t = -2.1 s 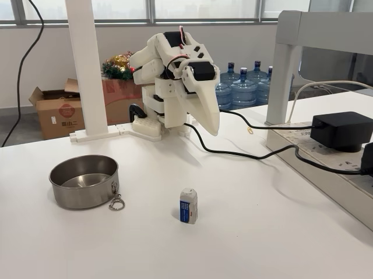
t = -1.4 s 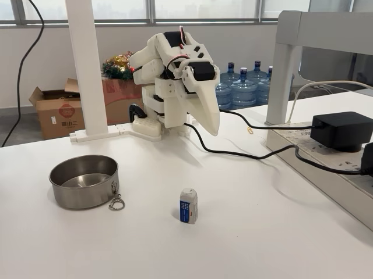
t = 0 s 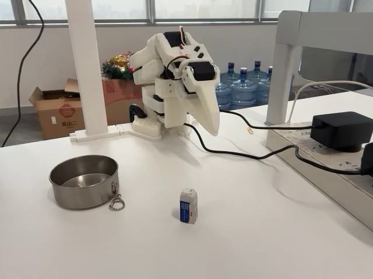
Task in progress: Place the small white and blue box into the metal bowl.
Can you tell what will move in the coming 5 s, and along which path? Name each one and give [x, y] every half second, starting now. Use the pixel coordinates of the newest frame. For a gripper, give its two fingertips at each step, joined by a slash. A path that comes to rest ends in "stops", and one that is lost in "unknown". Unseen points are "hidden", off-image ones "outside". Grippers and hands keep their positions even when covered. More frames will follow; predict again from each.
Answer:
gripper: [218, 137]/[218, 137] [218, 137]/[218, 137] [218, 137]/[218, 137] [198, 126]/[197, 125] [180, 133]/[179, 133] [181, 150]/[180, 150] [182, 164]/[165, 164] [191, 185]/[163, 188] [199, 202]/[168, 207] [201, 214]/[170, 219] [203, 217]/[171, 222]

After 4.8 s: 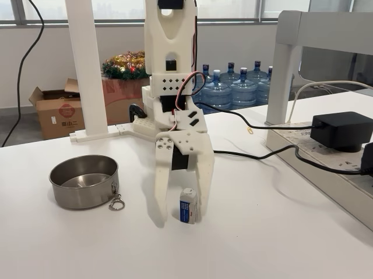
small white and blue box: [188, 206] [188, 206] [191, 202] [177, 194] [128, 162] [100, 160] [98, 174] [103, 181] stops
gripper: [203, 217]/[171, 222] [203, 217]/[179, 221] [201, 217]/[192, 218] [186, 208]/[178, 209] [128, 165]/[121, 165] [81, 151]/[76, 150] [78, 151]/[66, 149] [146, 122]/[145, 121] [237, 83]/[237, 82] [241, 110]/[241, 110] [223, 135]/[223, 135]

